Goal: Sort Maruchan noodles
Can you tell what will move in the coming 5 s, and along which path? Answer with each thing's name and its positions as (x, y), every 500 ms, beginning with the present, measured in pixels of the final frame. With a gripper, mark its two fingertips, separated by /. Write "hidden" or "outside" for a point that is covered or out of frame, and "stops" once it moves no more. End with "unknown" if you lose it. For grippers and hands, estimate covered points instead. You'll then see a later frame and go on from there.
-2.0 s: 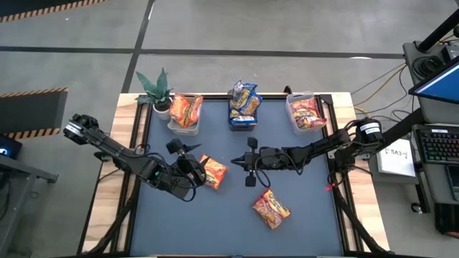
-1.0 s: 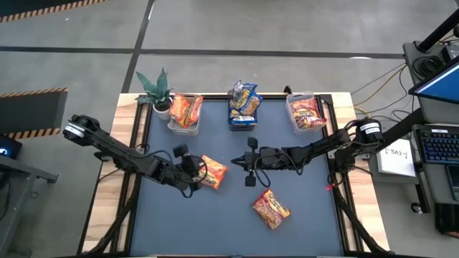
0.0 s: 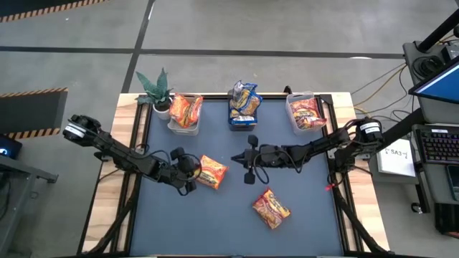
robot's left gripper: (201, 167)/(201, 167) (200, 166)/(200, 166) (200, 166)/(200, 166) (200, 166)/(200, 166) (209, 170)/(209, 170) (206, 173)/(206, 173) (204, 179)/(204, 179) stops
robot's right gripper: (231, 158)/(231, 158) (231, 157)/(231, 157) (231, 155)/(231, 155) (231, 155)/(231, 155) (231, 155)/(231, 155) (231, 167)/(231, 165) (232, 170)/(236, 164) (232, 172)/(237, 168) (222, 179)/(225, 175) (218, 178)/(220, 174) (219, 175)/(220, 173)

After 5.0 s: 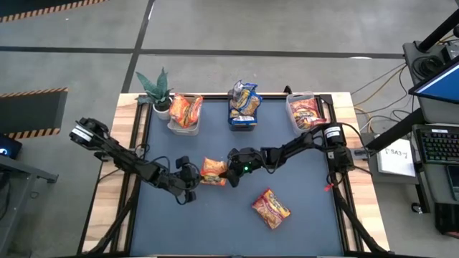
orange noodle packet: (214, 171) (211, 145) (208, 118) (206, 91) (195, 94) (187, 96) (187, 97) (185, 102) (180, 109) stops
robot's left gripper: (204, 178)/(204, 178) (197, 163)/(197, 163) (174, 126)/(174, 126) (161, 116)/(161, 116) stops
robot's right gripper: (219, 175)/(220, 173) (217, 169)/(217, 167) (208, 131)/(209, 130) (210, 102)/(212, 101) (195, 102)/(197, 101) (192, 103)/(194, 101) (192, 102)/(194, 101) (189, 105)/(193, 103) (183, 114)/(187, 110) (184, 119)/(186, 117) (187, 116)/(187, 116)

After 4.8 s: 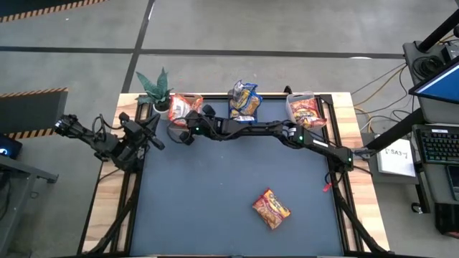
robot's left gripper: (160, 114)/(160, 114) (160, 115)/(160, 115) (160, 115)/(160, 115) (167, 117)/(167, 117) (172, 112)/(172, 112) (182, 118)/(182, 118) (193, 118)/(193, 118) (200, 126)/(200, 126) (201, 130)/(201, 130) (203, 130)/(203, 130) (205, 138)/(205, 138)
robot's right gripper: (187, 119)/(188, 119) (179, 113)/(179, 113) (197, 115)/(197, 115) (214, 139)/(214, 139) (226, 141)/(226, 141) (233, 142)/(233, 142) (242, 162)/(242, 162) (265, 192)/(265, 191) (278, 207)/(278, 207) (261, 176)/(261, 176) (273, 210)/(273, 210)

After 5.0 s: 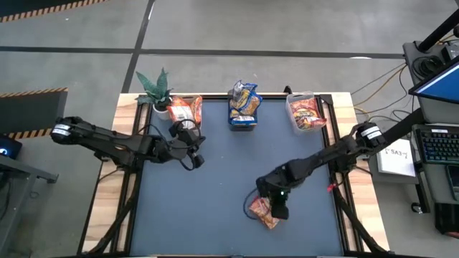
red noodle packet: (267, 209) (252, 177) (251, 171) (250, 171) (250, 172) (249, 172) (248, 173) (248, 173) (246, 173) (242, 171) (242, 150)
robot's left gripper: (205, 138)/(205, 138) (206, 138)/(206, 138) (220, 152)/(220, 152) (240, 171)/(240, 171) (242, 170)/(242, 170) (238, 169)/(238, 169) (235, 169)/(235, 169) (235, 169)/(235, 169) (235, 168)/(235, 168) (228, 157)/(228, 157) (212, 147)/(212, 147)
robot's right gripper: (273, 210)/(273, 210) (254, 183)/(254, 183) (263, 172)/(263, 172) (267, 171)/(267, 171) (270, 173)/(271, 172) (262, 173)/(269, 168) (248, 174)/(254, 170) (243, 175)/(248, 171) (244, 174)/(247, 171) (242, 172)/(244, 170) (240, 156)/(241, 153)

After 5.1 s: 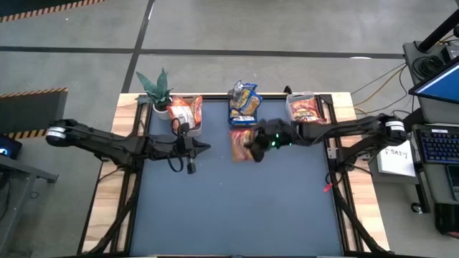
red noodle packet: (242, 145) (288, 105) (304, 105) stops
robot's right gripper: (243, 147)/(245, 144) (283, 107)/(288, 104) (305, 101)/(309, 98) (298, 102)/(302, 99) (295, 103)/(300, 100) (305, 96)/(312, 91) (309, 91)/(311, 90) (304, 101)/(304, 101) (304, 103)/(304, 103) (302, 104)/(302, 104) (306, 106)/(306, 106)

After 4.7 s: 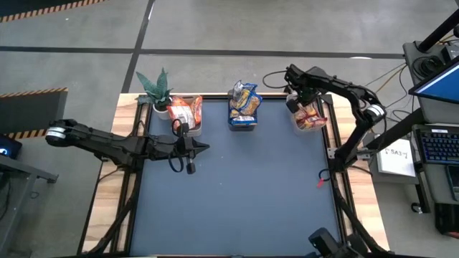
robot's left gripper: (209, 146)/(209, 146) (209, 146)/(209, 146) (209, 146)/(209, 146) (207, 145)/(207, 145) (193, 142)/(193, 142) (178, 139)/(178, 139) (174, 140)/(174, 140) (179, 147)/(179, 147) stops
robot's right gripper: (306, 104)/(306, 104) (305, 112)/(305, 112) (306, 105)/(306, 105) (284, 119)/(284, 119) (280, 132)/(280, 132) (286, 140)/(286, 140) (292, 144)/(292, 144) (290, 146)/(290, 146) stops

